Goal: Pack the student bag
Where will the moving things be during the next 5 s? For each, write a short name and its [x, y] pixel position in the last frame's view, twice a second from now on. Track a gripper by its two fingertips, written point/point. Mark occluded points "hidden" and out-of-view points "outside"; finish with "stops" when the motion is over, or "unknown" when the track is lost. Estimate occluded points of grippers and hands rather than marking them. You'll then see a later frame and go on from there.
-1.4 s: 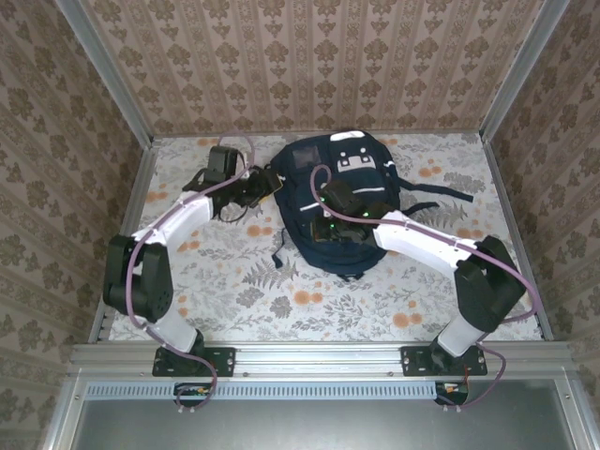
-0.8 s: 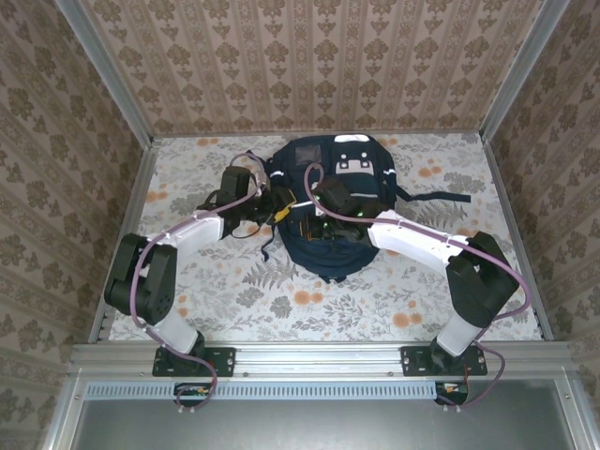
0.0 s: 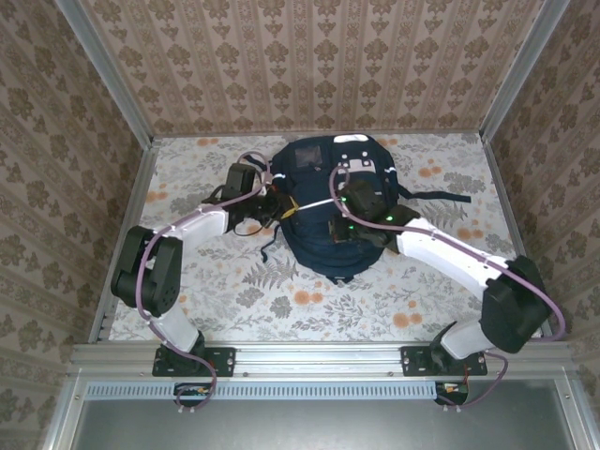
navy blue backpack: [335, 204] [332, 204] [324, 203] [322, 202] [322, 202] [322, 202] [321, 201] stops
robot's left gripper: [294, 207]/[294, 207] [268, 196]/[275, 189] [263, 214]/[273, 201] [272, 217]/[279, 204] [270, 216]/[274, 208] [272, 213]/[273, 212] [270, 211]/[270, 211] [270, 213]/[271, 213] [241, 204]/[256, 192] [152, 219]/[184, 202] [146, 229]/[178, 216]
robot's right gripper: [335, 226]/[335, 226] [338, 226]/[338, 226] [292, 225]/[293, 225] [292, 225]/[293, 225] [292, 225]/[293, 225] [308, 229]/[308, 229] [347, 224]/[348, 224] [353, 209]/[354, 209] [354, 192]/[388, 191] [429, 198]/[465, 210] [420, 214]/[455, 221]

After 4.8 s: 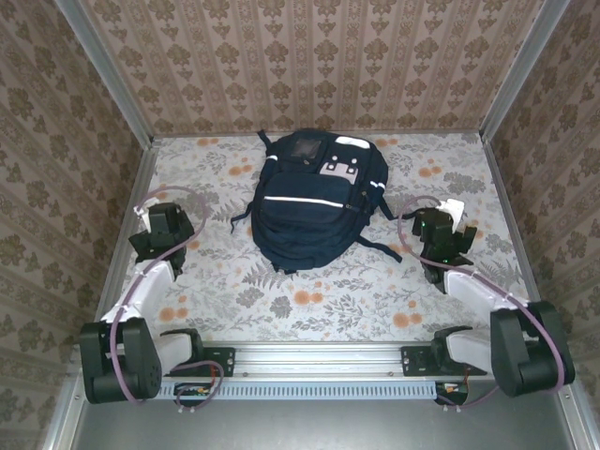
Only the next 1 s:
robot's left gripper: [142, 236]/[174, 220] [164, 224]/[198, 218] [177, 221]/[209, 218]
robot's right gripper: [429, 215]/[464, 225] [413, 204]/[447, 209] [406, 211]/[439, 214]

